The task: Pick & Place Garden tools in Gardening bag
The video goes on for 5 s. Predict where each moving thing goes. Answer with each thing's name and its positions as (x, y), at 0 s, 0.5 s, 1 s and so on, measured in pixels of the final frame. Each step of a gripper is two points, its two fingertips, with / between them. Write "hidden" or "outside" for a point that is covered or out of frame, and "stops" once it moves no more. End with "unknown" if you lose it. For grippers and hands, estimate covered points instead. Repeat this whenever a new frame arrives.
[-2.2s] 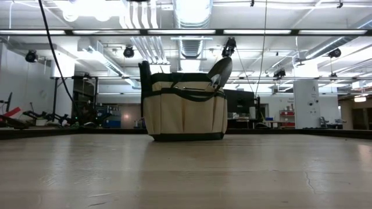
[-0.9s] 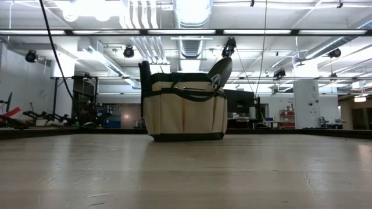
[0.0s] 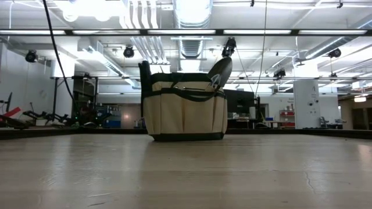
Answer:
garden trowel with wooden handle: hidden hidden hidden hidden (208, 16) (199, 41) (193, 65) (191, 84) (192, 91) (199, 89) (210, 90)
robot's right gripper: outside outside outside outside outside (198, 30)/(198, 30) (194, 43)/(194, 43) (190, 73)/(190, 73) (191, 76)/(191, 76) (195, 63)/(197, 63) (213, 29)/(215, 32)

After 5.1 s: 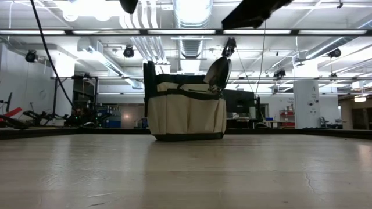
robot's left gripper: outside (145, 4)/outside (125, 24)/(124, 15) (113, 26)/(110, 17) (96, 36)/(91, 28) (88, 51)/(83, 45) (89, 55)/(85, 50) stops
robot's right gripper: (220, 26)/(221, 29) (253, 23)/(253, 23) (274, 20)/(274, 21) (291, 25)/(291, 25) (303, 34)/(303, 35) (310, 44)/(310, 44) (307, 44)/(307, 44) stops

